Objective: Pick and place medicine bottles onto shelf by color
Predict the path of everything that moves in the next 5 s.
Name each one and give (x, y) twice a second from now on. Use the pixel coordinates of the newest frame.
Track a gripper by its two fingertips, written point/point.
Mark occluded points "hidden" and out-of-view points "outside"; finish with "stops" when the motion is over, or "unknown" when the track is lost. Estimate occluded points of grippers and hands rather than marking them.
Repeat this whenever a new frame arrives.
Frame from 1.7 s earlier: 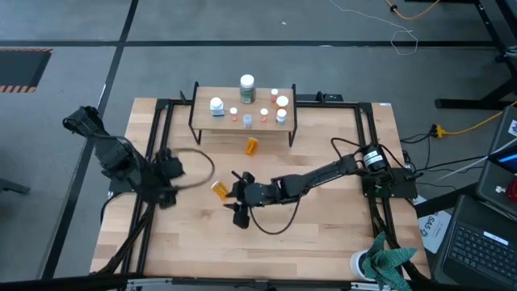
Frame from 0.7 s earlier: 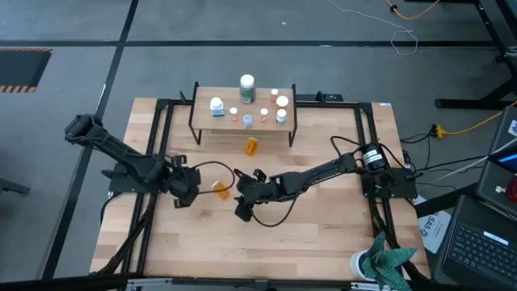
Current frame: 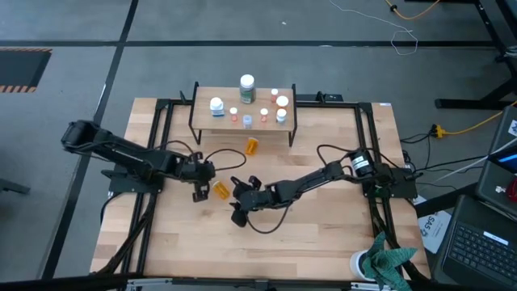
orange pill bottle with white cap: (220, 190) (222, 190) (223, 189) (222, 185) (222, 184) (223, 186) (218, 191) (208, 196) (209, 200) (217, 199) (218, 197)
robot's left gripper: (211, 180)/(211, 180) (218, 184)/(218, 184) (228, 185)/(228, 185) (212, 170)/(212, 170) (214, 171)/(214, 171) (219, 176)/(219, 176) (225, 178)/(225, 178) (196, 180)/(196, 180) (204, 194)/(204, 194) (215, 198)/(215, 198) (208, 196)/(208, 196)
robot's right gripper: (230, 203)/(234, 196) (230, 198)/(233, 191) (230, 194)/(234, 188) (226, 198)/(229, 191) (226, 192)/(229, 185) (227, 192)/(231, 185) (230, 195)/(233, 188) (220, 206)/(223, 198) (224, 201)/(227, 194) (226, 191)/(230, 184) (225, 188)/(229, 181)

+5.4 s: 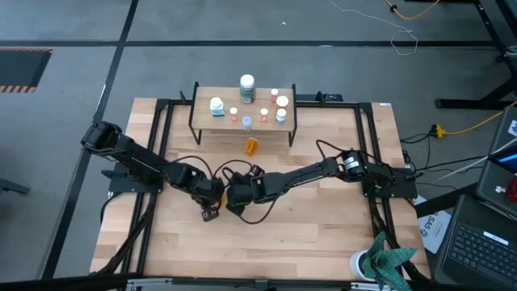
robot's left gripper: (215, 205)/(215, 205) (219, 206)/(219, 206) (193, 190)/(193, 190) (208, 192)/(208, 192) (212, 191)/(212, 191) (219, 190)/(219, 190) (220, 192)/(220, 192) (208, 187)/(208, 187) (182, 183)/(182, 183) (183, 178)/(183, 178) (183, 179)/(183, 179)
robot's right gripper: (235, 189)/(240, 183) (238, 195)/(242, 188) (230, 208)/(233, 200) (227, 206)/(231, 199) (227, 199)/(231, 193) (228, 199)/(232, 192) (228, 195)/(231, 189) (234, 197)/(238, 190) (232, 206)/(234, 198) (212, 199)/(213, 190) (214, 200)/(218, 183)

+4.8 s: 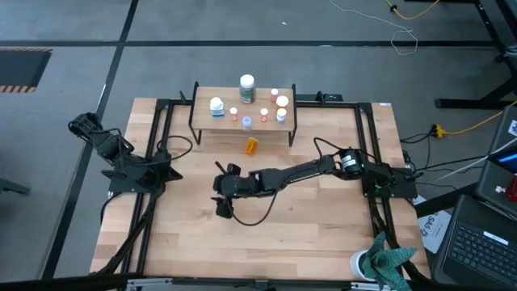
orange pill bottle with white cap: hidden (221, 192) (221, 192) (219, 189) (216, 169) (232, 117) (250, 95) (251, 99) (247, 105) (248, 108) (248, 110)
robot's right gripper: (212, 198)/(215, 185) (218, 199)/(222, 180) (217, 199)/(221, 181) (218, 194)/(221, 184) (210, 176)/(213, 165) (223, 118)/(227, 106) (250, 97)/(256, 87) (249, 101)/(254, 92) (244, 109)/(249, 101) (243, 111)/(250, 99) (258, 112)/(267, 101)

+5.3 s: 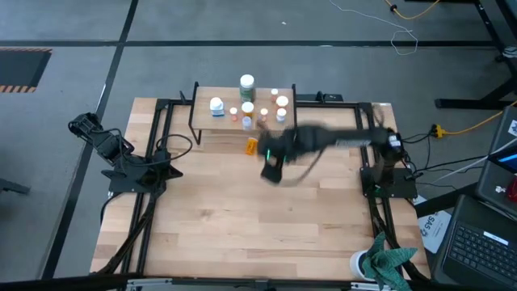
robot's left gripper: (183, 176)/(183, 176) (183, 177)/(183, 178) (207, 180)/(207, 180) (236, 167)/(237, 169) (256, 161)/(261, 169) (243, 164)/(251, 172) (240, 158)/(249, 165) (238, 164)/(246, 172) (204, 166)/(211, 174) (183, 165)/(191, 173) (183, 169)/(191, 177)
robot's right gripper: (269, 164)/(276, 150) (236, 183)/(247, 174) (260, 172)/(271, 165) (292, 179)/(303, 173) (320, 174)/(331, 167) (330, 183)/(341, 178) (331, 178)/(341, 174) (310, 181)/(319, 174) (263, 180)/(269, 172) (243, 153)/(251, 147) (246, 145)/(256, 141)

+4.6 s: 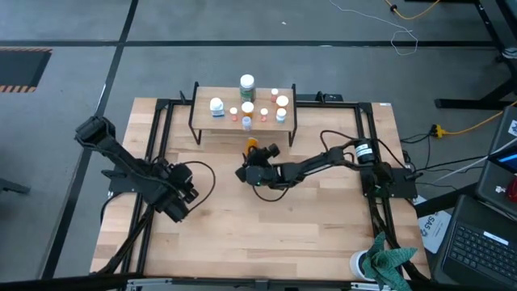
orange pill bottle with white cap: (251, 146) (250, 147) (248, 152) (240, 171) (233, 191) (231, 201) (233, 203) (233, 206) (233, 207) hidden hidden
robot's left gripper: (182, 166)/(190, 174) (184, 170)/(192, 178) (184, 172)/(192, 179) (184, 171)/(192, 179) (201, 189)/(206, 198) (218, 192)/(221, 200) (231, 194)/(233, 202) (218, 196)/(220, 205) (230, 194)/(232, 203) (236, 193)/(238, 202) (228, 192)/(230, 201)
robot's right gripper: (244, 152)/(253, 146) (247, 143)/(256, 139) (245, 160)/(253, 154) (243, 208)/(248, 198) (237, 204)/(240, 193) (238, 205)/(241, 195) (238, 208)/(241, 197) (240, 209)/(242, 198) (240, 210)/(243, 200) (242, 212)/(244, 202) (241, 207)/(244, 198)

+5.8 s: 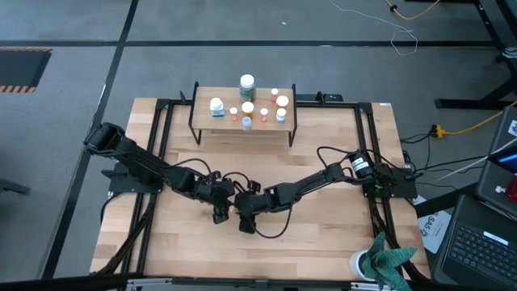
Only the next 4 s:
robot's left gripper: (232, 196)/(234, 205) (239, 197)/(240, 206) (231, 196)/(233, 206) (233, 198)/(234, 208) (238, 199)/(239, 208) (239, 203)/(240, 212) (244, 201)/(245, 210) (244, 200)/(245, 209) (239, 193)/(240, 202)
robot's right gripper: (236, 211)/(238, 202) (234, 213)/(236, 203) (233, 212)/(235, 203) (234, 213)/(236, 204) (233, 214)/(235, 204) (233, 215)/(235, 204) (232, 213)/(235, 202) (232, 211)/(234, 200) (226, 206)/(229, 195)

